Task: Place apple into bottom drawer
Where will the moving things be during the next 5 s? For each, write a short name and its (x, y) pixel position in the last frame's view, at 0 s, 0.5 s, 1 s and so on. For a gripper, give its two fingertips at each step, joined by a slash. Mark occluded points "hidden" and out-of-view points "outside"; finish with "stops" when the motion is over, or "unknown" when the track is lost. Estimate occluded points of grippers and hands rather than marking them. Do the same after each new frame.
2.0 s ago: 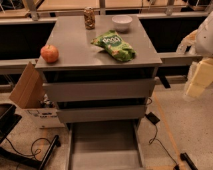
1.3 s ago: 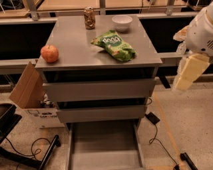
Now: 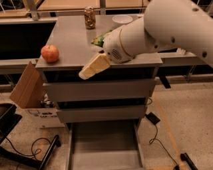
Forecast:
red apple: (50, 54) (50, 54) (50, 54) (50, 54) (50, 54) (50, 54) (50, 54) (45, 53) (43, 52) (40, 52) (35, 54)
robot gripper: (82, 76)/(107, 34) (79, 72)/(104, 31) (68, 69)/(94, 30) (50, 67)/(76, 32) (39, 67)/(65, 36) (37, 68)/(60, 42) (36, 65)/(55, 46) (34, 57)/(46, 45) (32, 55)/(45, 44) (29, 55)/(42, 43) (22, 58)/(39, 44)

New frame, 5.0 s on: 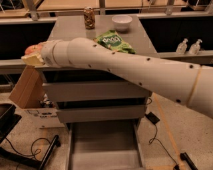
red apple: (35, 54) (42, 82) (54, 101) (70, 116) (75, 122) (77, 124) (81, 126) (90, 134) (95, 137) (98, 137) (101, 135)
robot gripper: (22, 58)/(39, 44) (29, 87)/(46, 71) (42, 106)/(58, 91) (59, 120)/(73, 106) (65, 126)/(78, 113) (68, 128)/(79, 115) (74, 130)/(82, 117) (83, 136)/(92, 127) (88, 139)/(98, 131) (91, 139)/(101, 132) (94, 138)/(103, 130)

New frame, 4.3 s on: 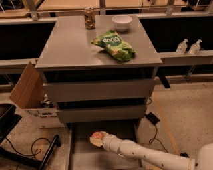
red apple: (98, 137) (100, 136) (102, 134) (104, 134) (106, 135) (107, 137) (107, 137) (113, 151) (115, 156) (114, 159) (114, 161)
robot gripper: (90, 139)/(100, 132) (93, 138)/(102, 130) (96, 137)/(104, 129) (99, 137)/(106, 128) (101, 139)/(108, 130) (102, 140)/(109, 131) (102, 140)/(109, 131) (101, 145)/(112, 129) (105, 149)/(117, 129) (112, 153)/(124, 131) (119, 158)/(130, 133)

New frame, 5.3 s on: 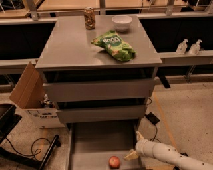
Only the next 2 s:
robot gripper: (125, 158)/(137, 132) (132, 159)/(146, 132) (134, 156)/(148, 128) (137, 150)/(149, 121) (146, 143)/(156, 110)

